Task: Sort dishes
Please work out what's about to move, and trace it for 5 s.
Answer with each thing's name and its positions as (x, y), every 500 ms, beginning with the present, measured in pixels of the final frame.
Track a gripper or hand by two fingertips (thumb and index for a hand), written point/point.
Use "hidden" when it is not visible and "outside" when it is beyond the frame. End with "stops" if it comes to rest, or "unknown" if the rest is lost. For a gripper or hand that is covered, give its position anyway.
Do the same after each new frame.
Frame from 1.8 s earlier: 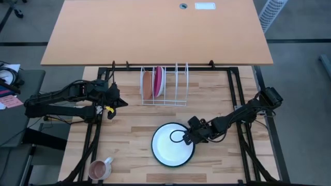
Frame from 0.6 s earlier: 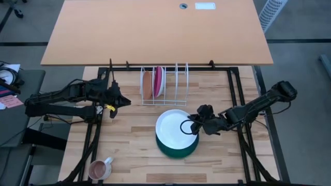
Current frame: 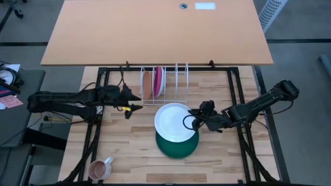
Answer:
white plate: (175, 122) (175, 122) (175, 122) (175, 122) (175, 121) (175, 121) (175, 122) (176, 122) (176, 121) (172, 125) (168, 124)
robot's left gripper: (141, 100)/(143, 107) (152, 107)/(153, 114) (153, 108)/(154, 115) (157, 107)/(159, 114) (163, 111)/(165, 117) (160, 111)/(161, 115) (160, 112)/(160, 115) (160, 114)/(160, 116) (161, 112)/(161, 113) stops
robot's right gripper: (189, 110)/(189, 110) (189, 108)/(189, 108) (189, 107)/(189, 107) (189, 108)/(189, 107) (189, 107)/(189, 107) (189, 108)/(189, 107) (189, 108)/(189, 107) (189, 108)/(189, 108) (189, 107)/(189, 107) (190, 112)/(192, 108) (194, 115)/(196, 110)

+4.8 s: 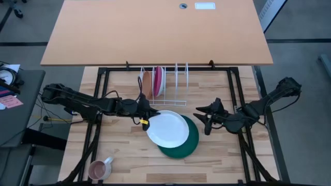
white plate: (168, 129) (169, 117) (171, 107) (171, 105) (172, 105) (173, 107) (174, 106) (174, 105) (167, 104) (142, 83) (114, 57)
robot's left gripper: (160, 113)/(160, 113) (161, 104)/(161, 104) (157, 91)/(157, 91) (157, 89)/(157, 89) (157, 91)/(158, 92) (156, 102)/(157, 107) (158, 103)/(158, 105) (158, 100)/(158, 100) (152, 94)/(152, 94) (134, 86)/(134, 86) (105, 61)/(105, 61)
robot's right gripper: (193, 114)/(196, 109) (193, 117)/(196, 111) (189, 113)/(195, 105) (184, 110)/(188, 103) (187, 105)/(188, 103) (188, 107)/(189, 106) (189, 106)/(190, 104) (188, 108)/(190, 104) (193, 115)/(197, 106) (199, 124)/(202, 114) (198, 122)/(201, 112)

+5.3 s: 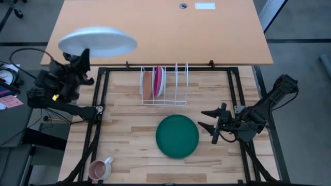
white plate: (97, 42) (110, 71) (131, 123) (108, 147) (103, 158) (108, 159) (114, 158) (137, 145) (151, 117) (157, 98) (159, 93)
robot's left gripper: (88, 48)/(88, 48) (93, 50)/(93, 50) (123, 97)/(123, 97) (105, 133)/(105, 133) (114, 138)/(114, 138) (116, 142)/(116, 142) (120, 140)/(120, 140) (136, 124)/(136, 124) (141, 91)/(141, 91) (141, 88)/(141, 88) (141, 83)/(141, 83)

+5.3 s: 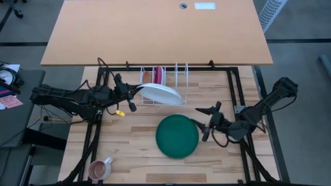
white plate: (160, 94) (162, 101) (164, 106) (164, 107) (164, 107) (165, 105) (168, 107) (180, 111) stops
robot's left gripper: (143, 85)/(143, 85) (147, 90)/(147, 90) (151, 93)/(151, 93) (152, 96)/(152, 96) (151, 93)/(151, 93) (152, 93)/(152, 93) (152, 94)/(153, 97) (153, 98)/(154, 104) (158, 94)/(160, 100) (160, 101)/(161, 107) (166, 100)/(167, 105)
robot's right gripper: (191, 118)/(196, 108) (180, 115)/(186, 106) (179, 114)/(186, 104) (176, 124)/(180, 113) (178, 116)/(183, 106) (183, 106)/(183, 106) (186, 104)/(186, 104) (197, 103)/(197, 103) stops

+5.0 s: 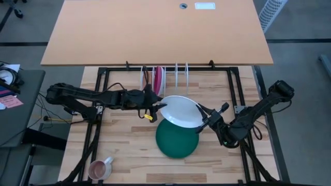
white plate: (182, 112) (181, 108) (175, 97) (172, 98) (169, 86) (164, 75) (163, 74) (159, 73) (160, 75) (165, 78) (167, 81)
human hand: outside outside outside outside outside outside outside outside outside (121, 180)/(130, 181) (132, 176)/(142, 178)
robot's left gripper: (166, 100)/(167, 105) (166, 99)/(166, 99) (162, 88)/(162, 88) (164, 91)/(164, 91) (163, 84)/(163, 84) (158, 69)/(158, 69) (157, 67)/(157, 67) (155, 66)/(155, 67) (154, 66)/(154, 66) (162, 69)/(162, 69) (165, 74)/(165, 74)
robot's right gripper: (198, 104)/(199, 103) (198, 104)/(199, 103) (200, 108)/(204, 104) (202, 113)/(206, 108) stops

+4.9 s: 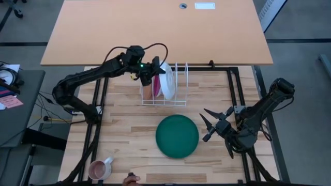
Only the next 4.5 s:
human hand: (131, 177)/(140, 178) (139, 174)/(148, 176) (141, 172)/(151, 173) (141, 172)/(151, 173) (140, 172)/(148, 175) (137, 174)/(144, 177) (135, 176)/(142, 179) outside outside outside
robot's left gripper: (165, 73)/(165, 73) (167, 76)/(167, 76) (168, 77)/(168, 77) (167, 78)/(167, 78) (168, 78)/(167, 79) (168, 78)/(167, 79) (166, 75)/(166, 77) (154, 93)/(153, 95) (151, 112)/(151, 113) (147, 122)/(147, 123)
robot's right gripper: (200, 113)/(204, 108) (200, 112)/(204, 108) (200, 112)/(204, 108) (200, 112)/(204, 108) (200, 112)/(204, 108) (200, 112)/(204, 108) (200, 112)/(204, 108) (198, 115)/(202, 110) (199, 118)/(202, 114) (189, 128)/(191, 122)

